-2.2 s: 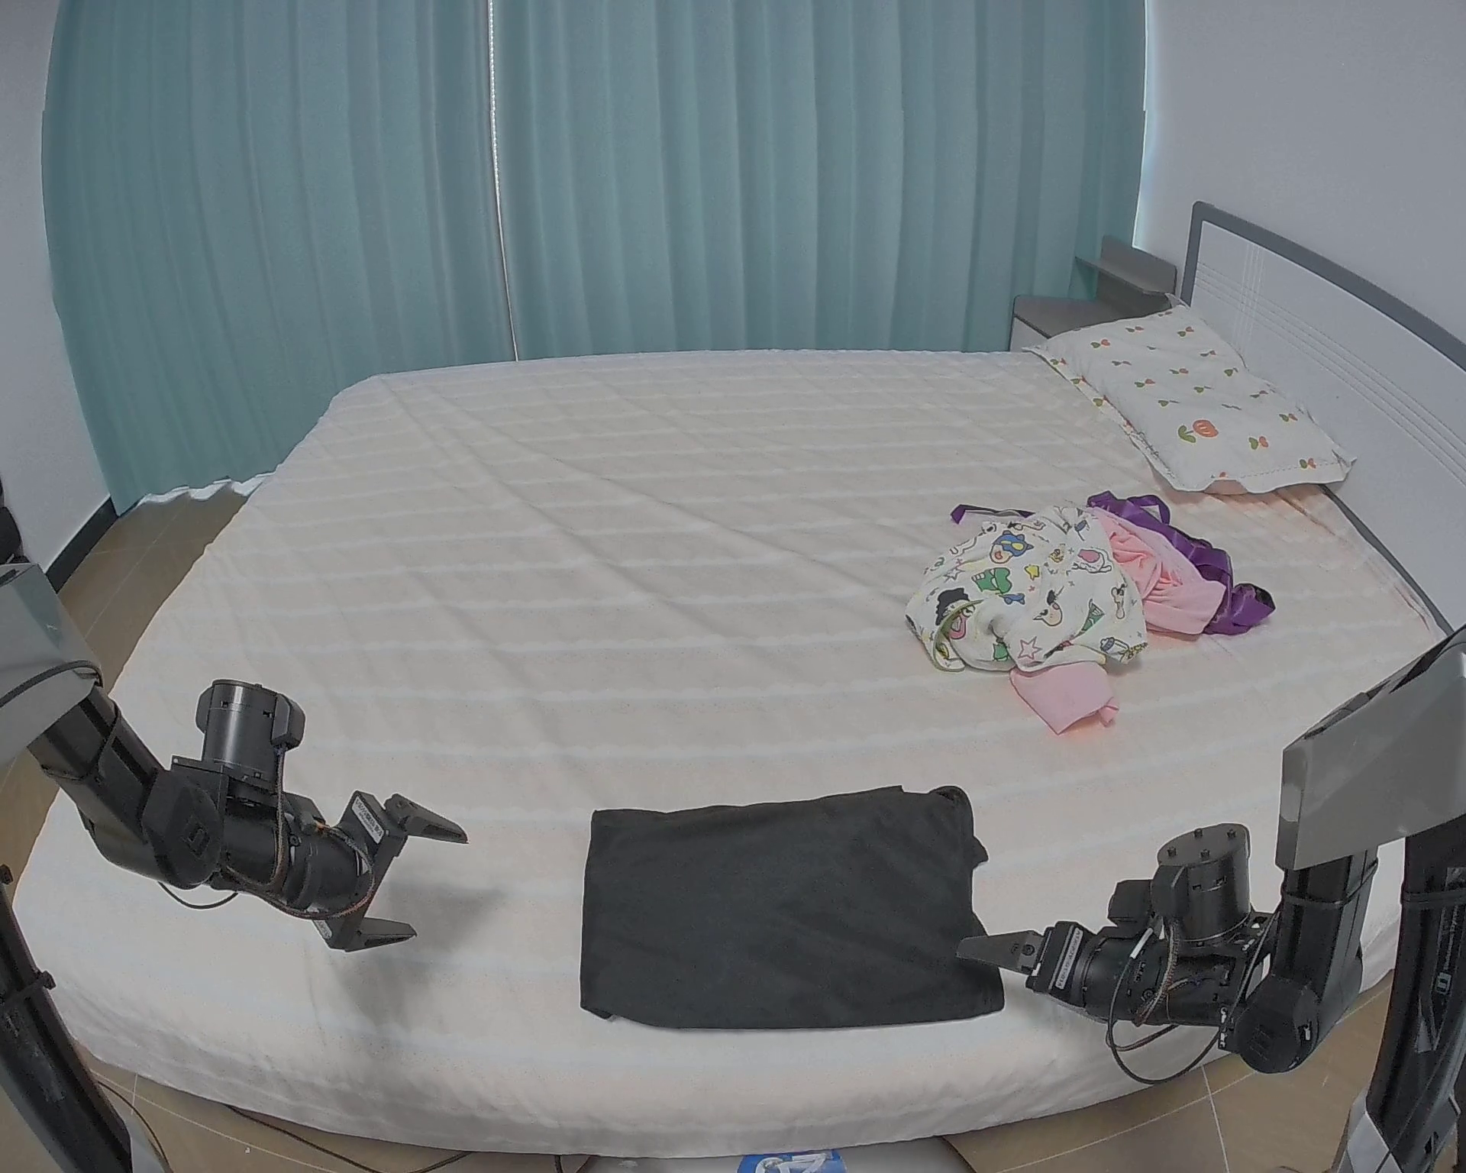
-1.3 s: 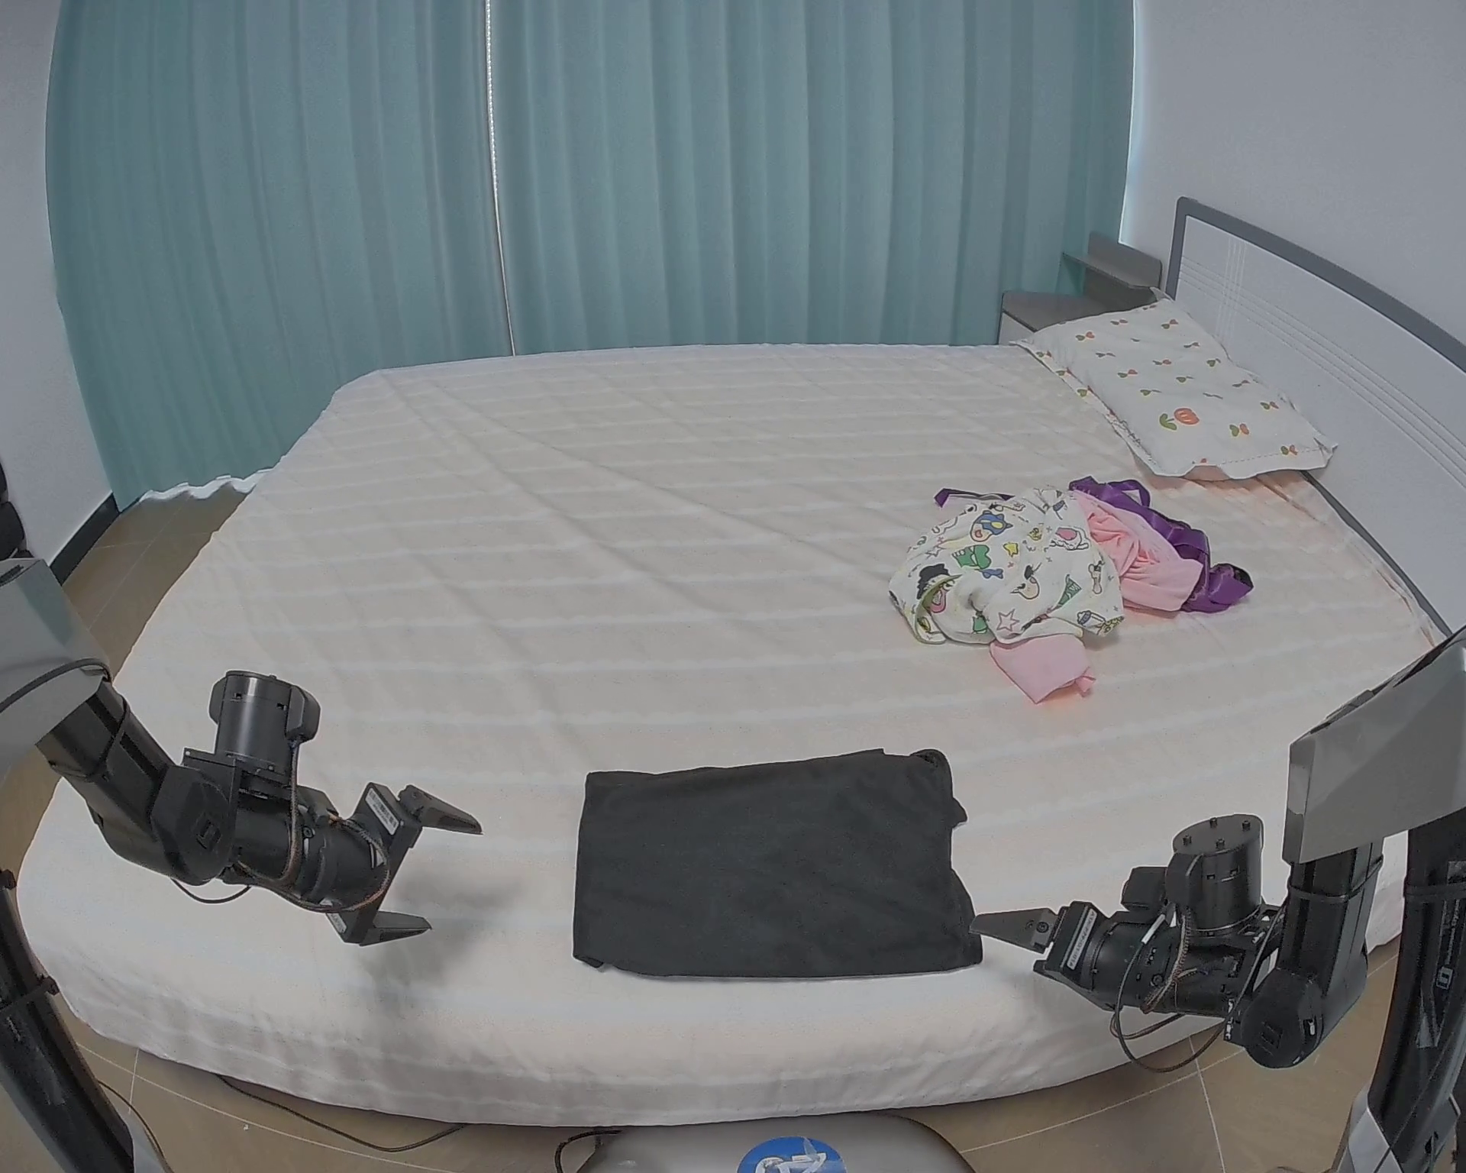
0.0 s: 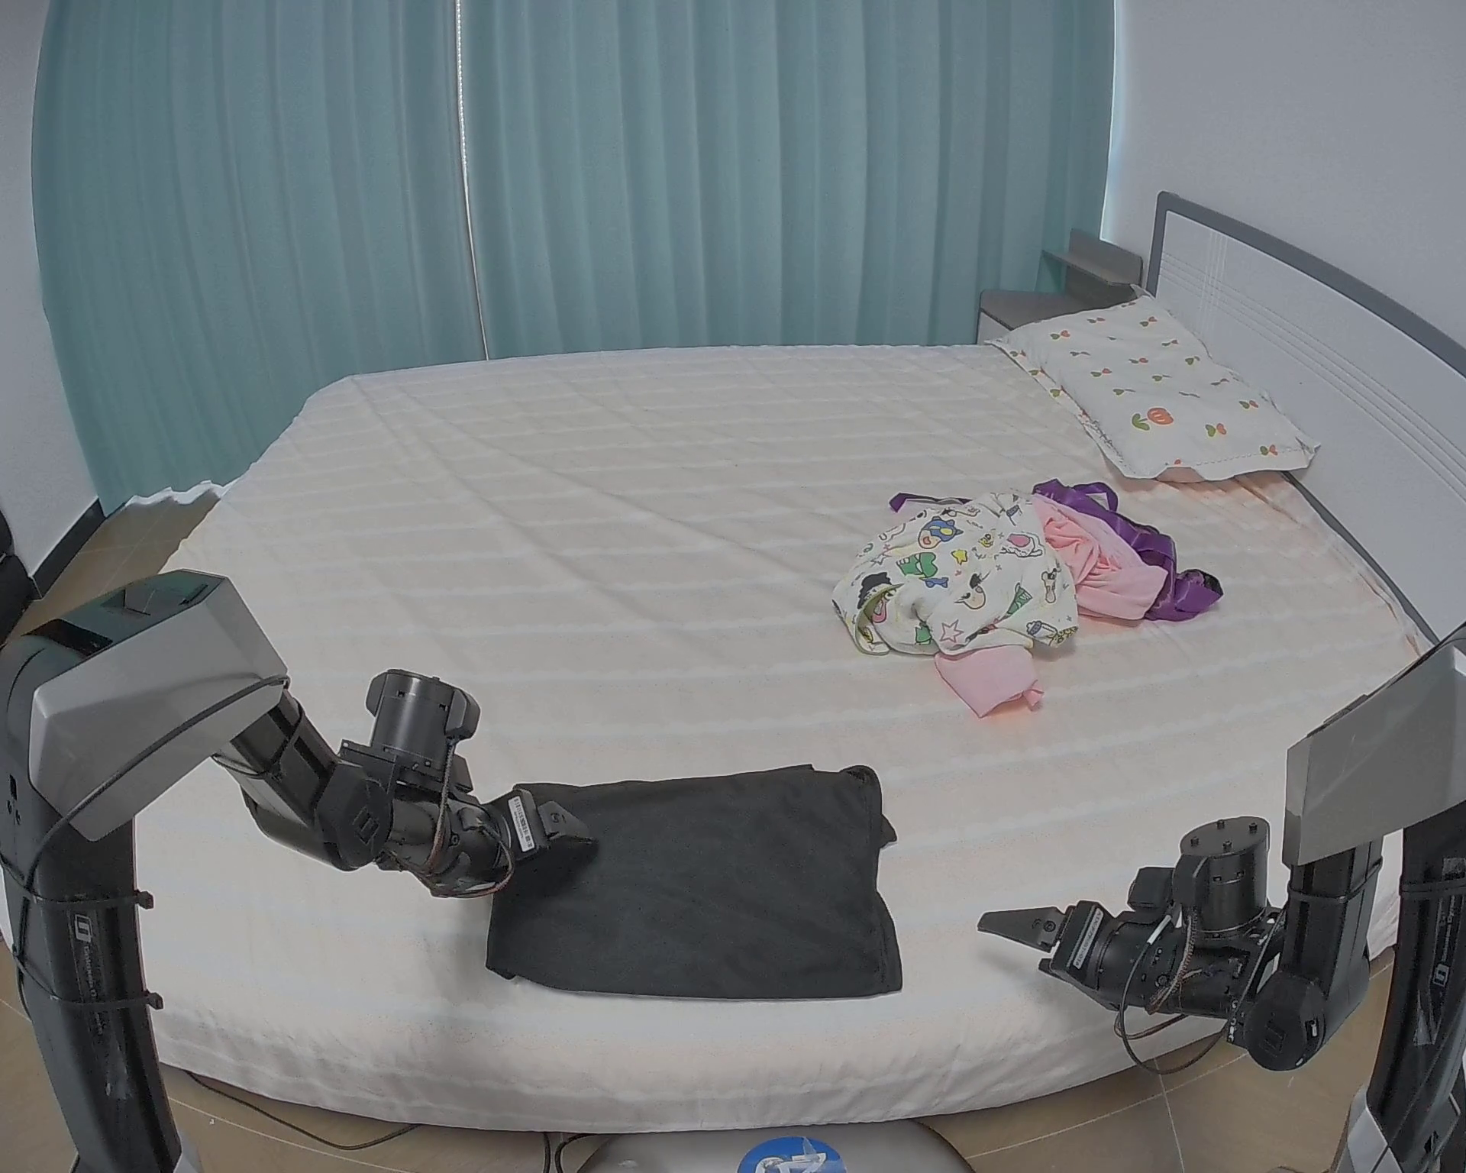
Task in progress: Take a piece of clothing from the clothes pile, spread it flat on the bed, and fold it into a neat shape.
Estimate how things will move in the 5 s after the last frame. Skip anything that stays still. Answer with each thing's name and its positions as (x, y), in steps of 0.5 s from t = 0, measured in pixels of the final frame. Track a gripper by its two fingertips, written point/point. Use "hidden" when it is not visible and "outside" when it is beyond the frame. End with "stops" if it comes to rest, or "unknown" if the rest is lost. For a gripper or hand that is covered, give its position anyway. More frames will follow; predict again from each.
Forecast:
black folded garment: (696, 887) (696, 887) (695, 884) (694, 883) (691, 886) (683, 890) (648, 895) (632, 896) (640, 894) (653, 892) (655, 891)
robot's left gripper: (497, 873)/(583, 834) (522, 873)/(604, 833) (541, 869)/(587, 847) (552, 869)/(560, 865) (541, 863)/(549, 859) (519, 861)/(527, 857) (493, 852)/(501, 848) (473, 856)/(481, 851) (454, 881)/(493, 856) (418, 889)/(487, 822) (416, 889)/(472, 807)
robot's right gripper: (987, 915)/(1044, 958) (987, 915)/(1044, 957) (987, 914)/(1044, 957) (987, 914)/(1044, 957) (987, 915)/(1043, 959) (987, 916)/(1043, 960) (987, 917)/(1043, 961) (987, 917)/(1043, 961) (985, 916)/(1042, 960) (924, 907)/(986, 944) (787, 922)/(867, 952)

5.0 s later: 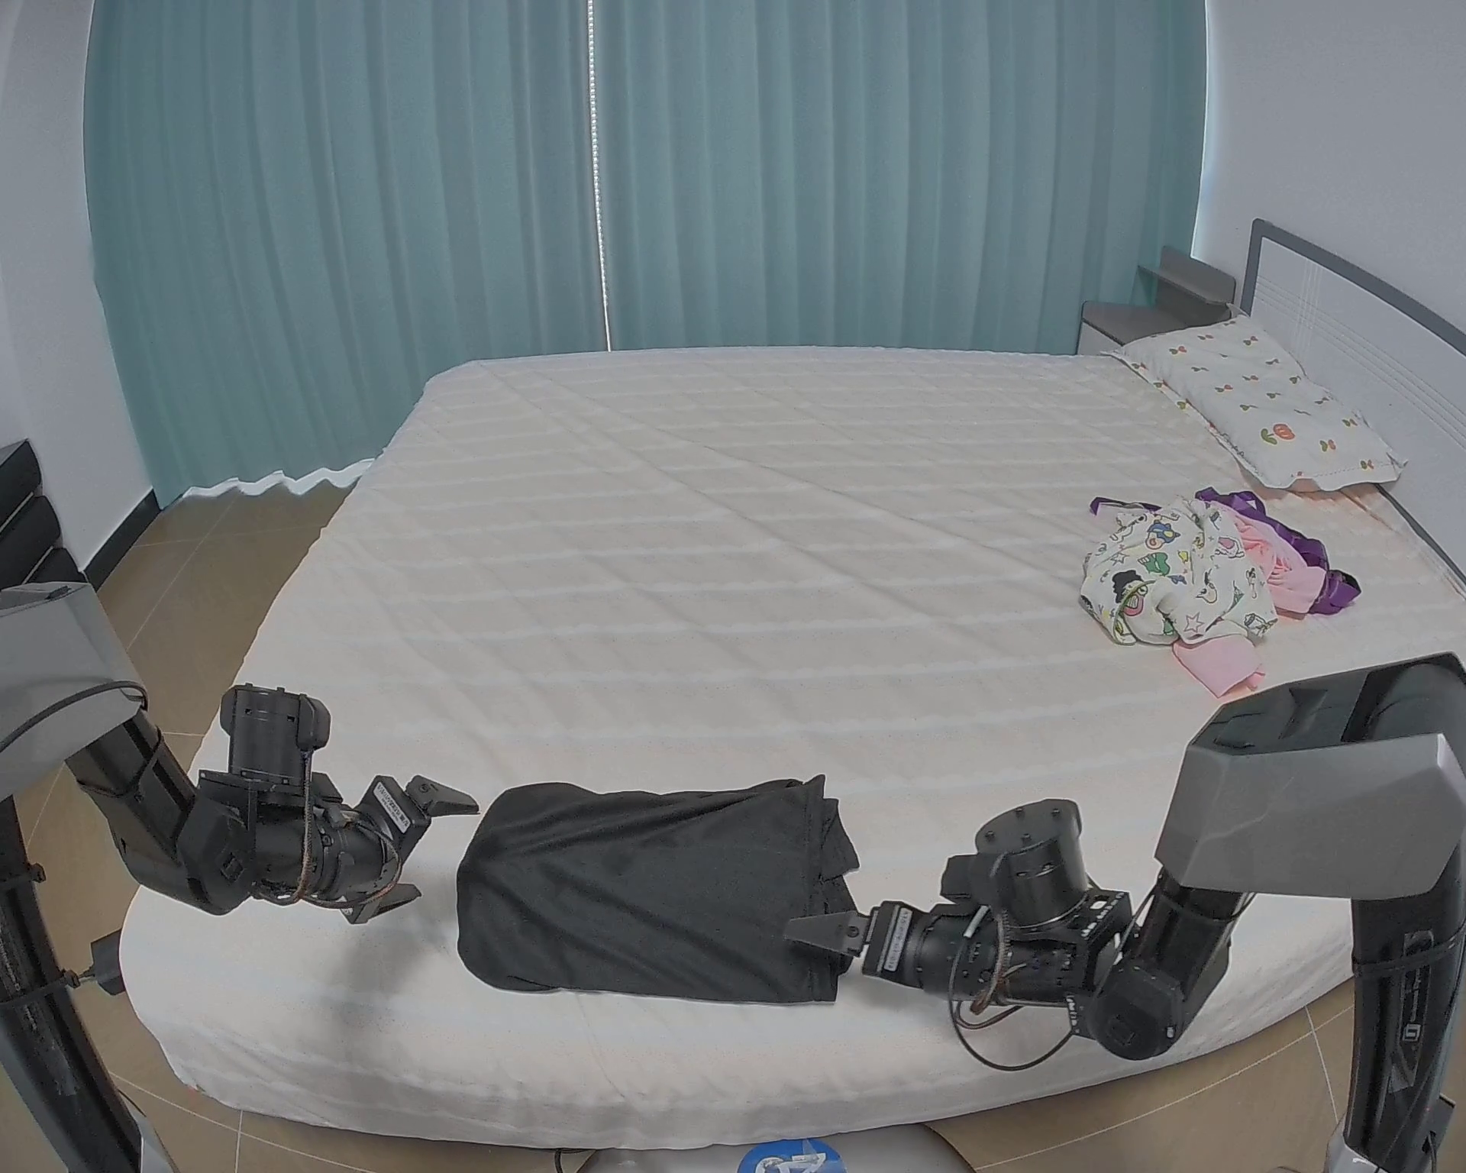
robot's left gripper: (416, 889)/(472, 807) (415, 899)/(469, 816) (415, 901)/(469, 818) (415, 904)/(469, 820) (416, 913)/(469, 828) (421, 916)/(473, 830) (420, 916)/(472, 830) (420, 916)/(471, 830) (407, 882)/(459, 792) (296, 763)/(353, 676) (102, 793)/(154, 753)
robot's right gripper: (787, 922)/(867, 952) (816, 970)/(821, 972) (846, 996)/(851, 996) (806, 895)/(893, 919) (784, 783)/(864, 826) (822, 793)/(826, 795) (858, 773)/(862, 776) (852, 772)/(883, 794) (899, 728)/(973, 786) (1082, 651)/(1154, 707) (1316, 751)/(1364, 760)

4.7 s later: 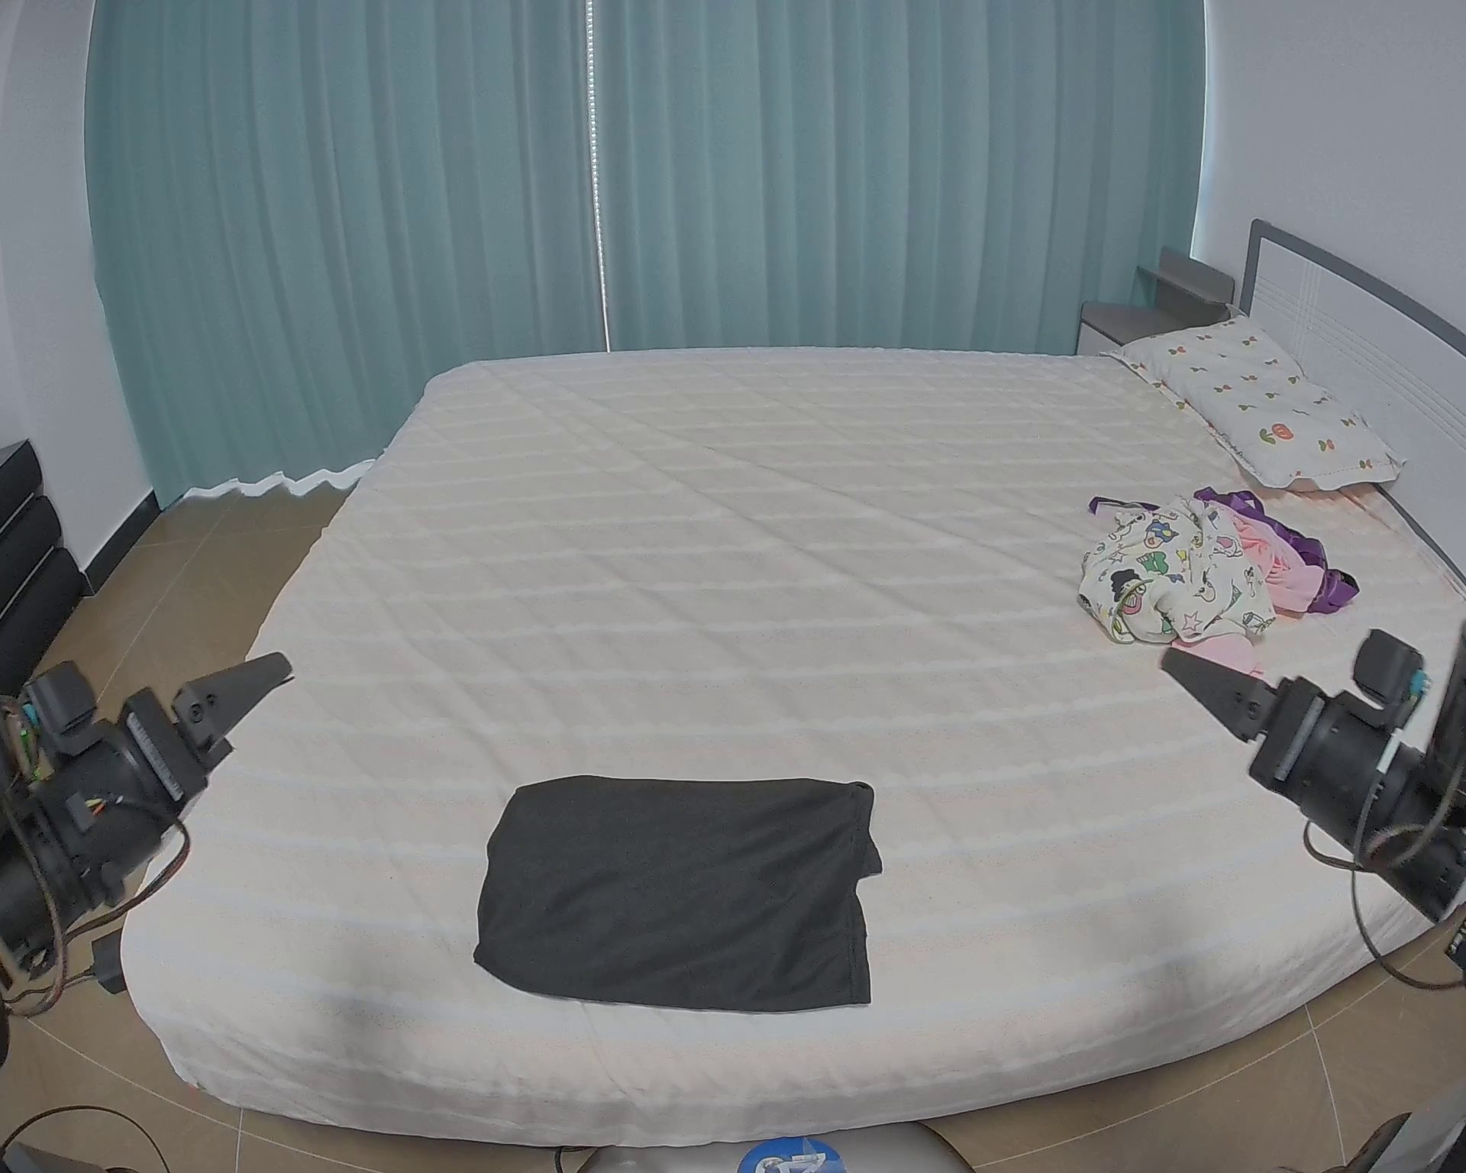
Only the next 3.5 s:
robot's left gripper: (209, 742)/(267, 667) (61, 840)/(117, 829) outside/(58, 930) (13, 953)/(109, 982) (64, 972)/(171, 1031) (73, 978)/(182, 1040) stops
robot's right gripper: (1193, 656)/(1257, 697) (1356, 829)/(1401, 819) (1389, 953)/(1448, 912) (1375, 987)/(1454, 935) stops

